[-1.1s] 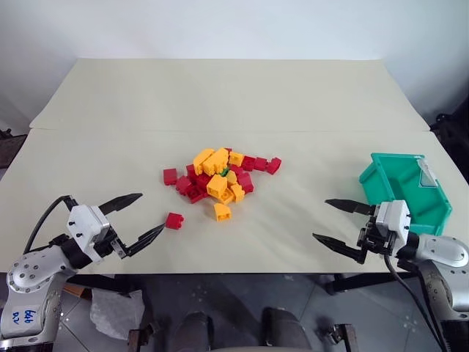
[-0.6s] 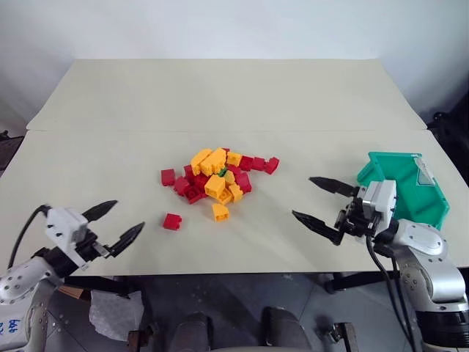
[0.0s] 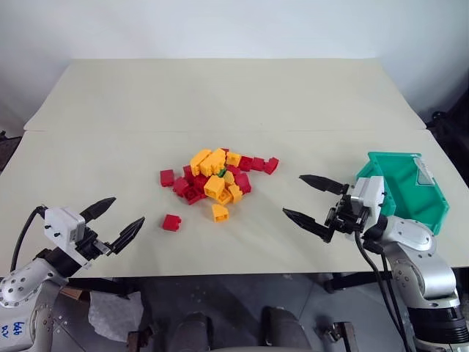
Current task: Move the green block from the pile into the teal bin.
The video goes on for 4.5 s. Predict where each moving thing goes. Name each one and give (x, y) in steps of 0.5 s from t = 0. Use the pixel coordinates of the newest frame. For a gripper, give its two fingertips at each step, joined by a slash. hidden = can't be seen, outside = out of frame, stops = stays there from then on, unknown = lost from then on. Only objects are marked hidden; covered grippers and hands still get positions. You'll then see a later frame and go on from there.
green block: (219, 172) (215, 174) hidden (201, 178) (201, 183) (202, 183) (198, 180) (280, 184) (362, 188) (408, 210)
curved yellow block: (199, 161) (193, 161) (188, 161) (160, 169) (163, 166) (163, 166) (163, 166) (166, 166) (169, 165) (173, 164)
large yellow block: (213, 161) (207, 162) (200, 156) (203, 144) (203, 144) (204, 144) (204, 144) (207, 144) (211, 144) (215, 144)
square yellow block: (214, 186) (210, 188) (208, 188) (202, 194) (188, 216) (189, 216) (188, 216) (191, 216) (194, 215) (197, 214)
small yellow block: (220, 213) (215, 213) (215, 213) (211, 216) (222, 221) (223, 221) (223, 221) (225, 220) (228, 220) (231, 220)
long red block: (201, 179) (196, 180) (193, 180) (184, 172) (186, 172) (186, 172) (182, 170) (183, 169) stops
left gripper: (116, 197)/(145, 216) (134, 202)/(159, 225) (141, 201)/(168, 225) (139, 198)/(167, 221) (139, 198)/(166, 222) (139, 197)/(166, 222) (138, 197)/(165, 222) (166, 194)/(188, 221) (193, 190)/(211, 220) (213, 188)/(229, 220)
right gripper: (299, 177)/(282, 209) (223, 186)/(222, 189) (190, 166)/(189, 169) (194, 174)/(194, 177) (207, 192)/(206, 198) (205, 171)/(198, 193) (199, 176)/(195, 188) (284, 180)/(274, 191) (369, 184)/(353, 194) (447, 181)/(411, 193)

